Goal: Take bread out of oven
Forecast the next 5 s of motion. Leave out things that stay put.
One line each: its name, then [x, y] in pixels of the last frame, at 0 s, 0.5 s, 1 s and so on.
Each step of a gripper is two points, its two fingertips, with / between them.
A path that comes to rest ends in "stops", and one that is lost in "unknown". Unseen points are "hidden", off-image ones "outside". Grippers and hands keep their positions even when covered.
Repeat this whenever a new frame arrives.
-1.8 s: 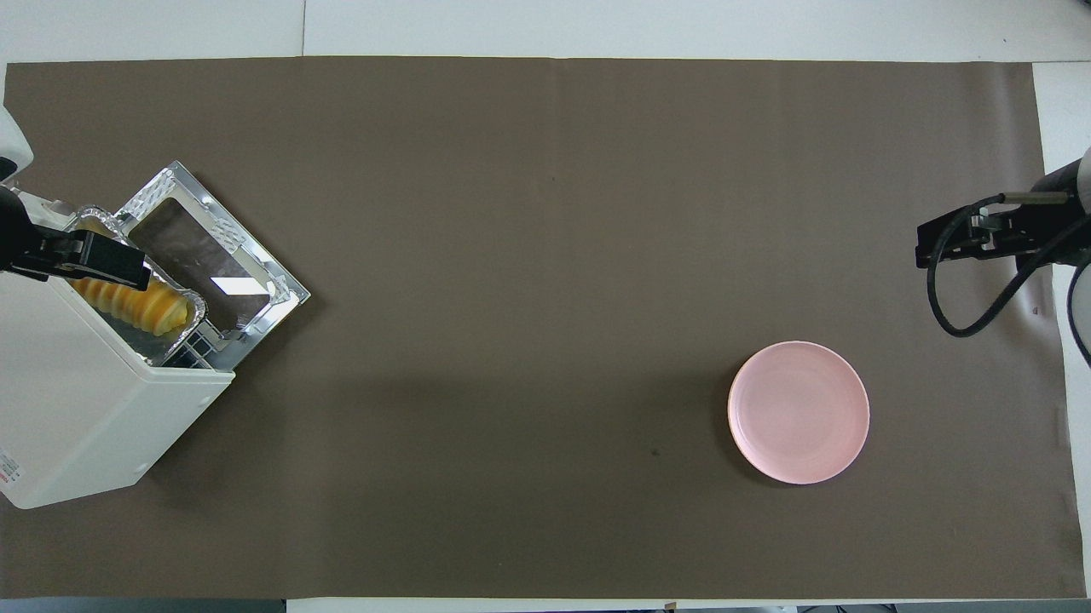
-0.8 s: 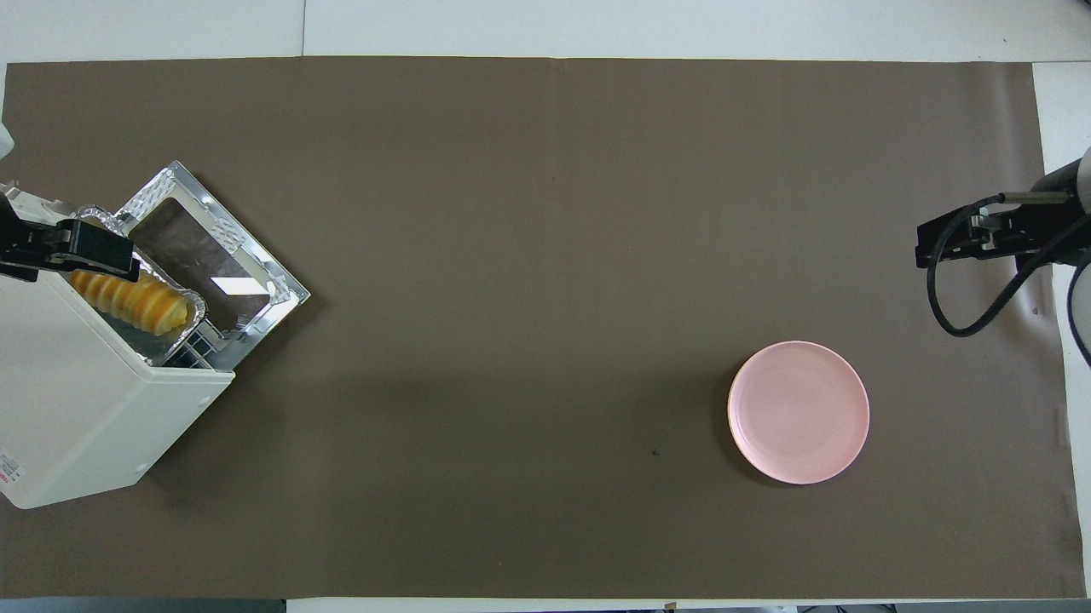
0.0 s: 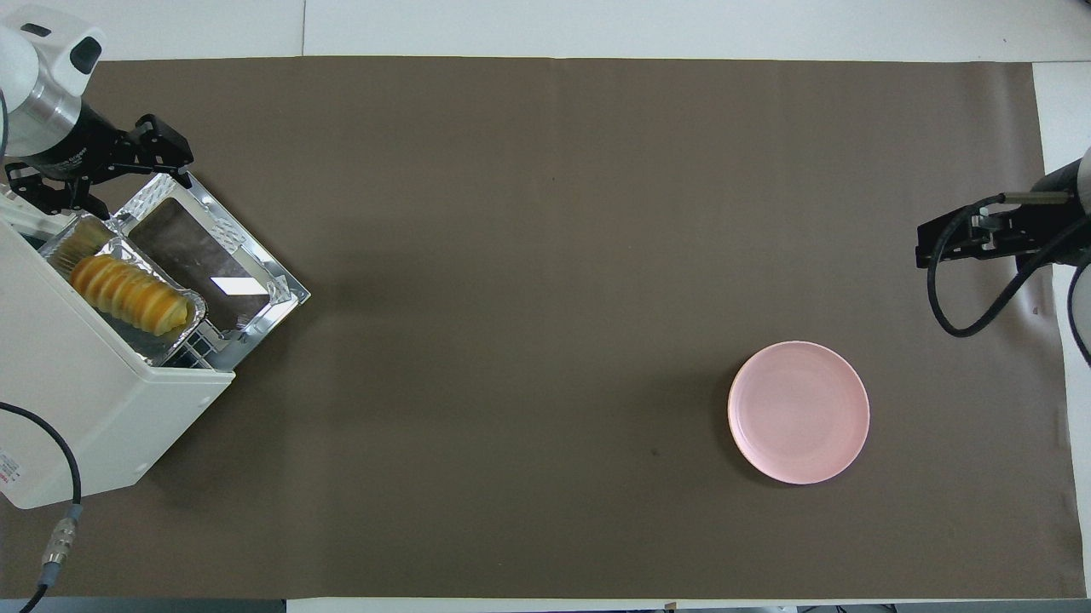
foil tray: [123, 291] [123, 291] [123, 291] [123, 291] [123, 291] [130, 292] [143, 287] [189, 274] [320, 280] [434, 297] [521, 303]
golden ridged bread: [130, 295] [130, 295] [130, 295] [130, 295] [130, 295] [137, 296] [151, 285] [197, 264] [329, 270] [444, 291] [529, 300]
robot's left gripper: [177, 176]/[103, 208] [190, 192]/[134, 237] [192, 219]/[137, 263] [199, 224]/[145, 269] [202, 219]/[150, 264] [205, 239]/[160, 276] [182, 259]/[181, 260] [264, 221]/[263, 221] [423, 247]/[422, 247] [512, 272]/[510, 272] [585, 308]/[584, 308]

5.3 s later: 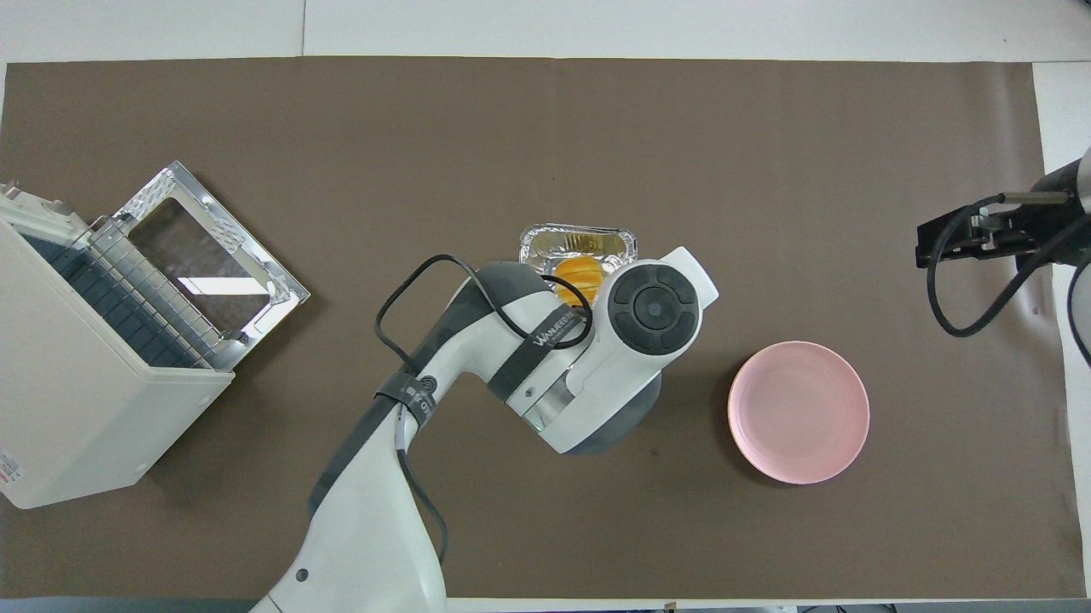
foil tray: [576, 306] [600, 337] [603, 337] [603, 337] [603, 337] [603, 337] [603, 337] [603, 337] [603, 337] [604, 338] [614, 328]
golden ridged bread: [583, 306] [605, 335] [607, 335] [607, 335] [607, 335] [607, 335] [607, 335] [607, 335] [607, 335] [608, 336] [617, 327]
robot's left gripper: [628, 334]/[627, 334] [634, 350]/[633, 350] [650, 339]/[631, 336] [599, 232]/[526, 233] [284, 161]/[195, 155] [154, 212]/[63, 202] [121, 263]/[30, 257] [138, 292]/[48, 284] [149, 295]/[60, 286] stops
robot's right gripper: [1018, 260]/[924, 257] [1018, 260]/[924, 257] [1018, 260]/[924, 257] [1015, 261]/[921, 259] [947, 269]/[856, 273] [782, 295]/[708, 298] [706, 321]/[638, 316] [703, 345]/[638, 338] [694, 357]/[631, 347] [671, 368]/[632, 363] [658, 371]/[647, 369]

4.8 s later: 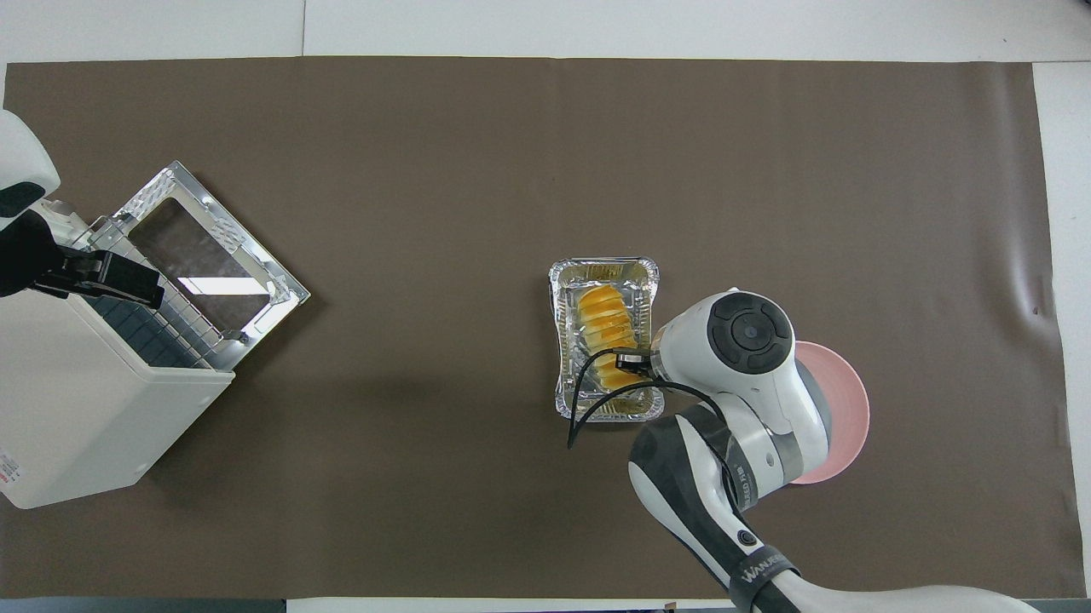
foil tray: [607, 339] [629, 304] [704, 244] [786, 254] [803, 267] [801, 272] stops
golden ridged bread: [610, 337] [633, 303] [705, 245] [782, 257] [798, 270] [796, 274] [796, 274] [793, 274] [796, 275] [848, 296] [845, 358]
robot's right gripper: [662, 371]/[643, 369] [659, 353]/[658, 353] [792, 261]/[791, 261] [844, 294]/[843, 294] [846, 302]/[833, 300] [875, 280]/[818, 274] [839, 272]/[781, 269] [809, 272]/[775, 272] [800, 274]/[794, 274] [854, 287]/[848, 287] [845, 374]/[840, 374]

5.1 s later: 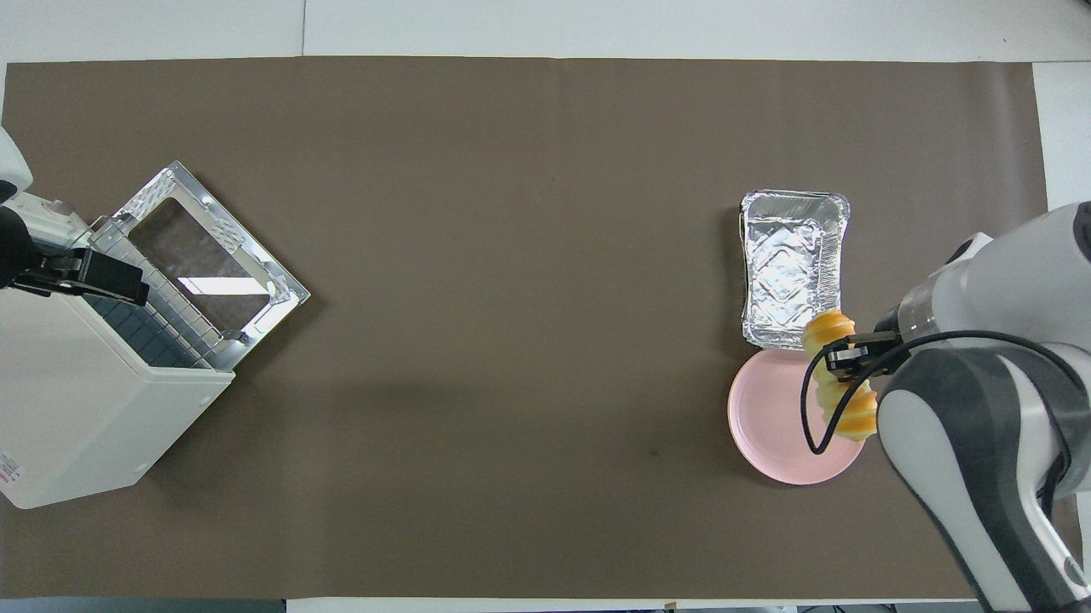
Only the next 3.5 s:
golden ridged bread: [842, 375] [799, 412] [792, 412] stops
robot's right gripper: [826, 389]/[821, 389] [802, 412]/[797, 413] [794, 414]/[789, 414] [819, 383]/[777, 385] [942, 326]/[860, 323] [1045, 321]/[949, 312] [1051, 316]/[955, 308] [1059, 313]/[963, 304]

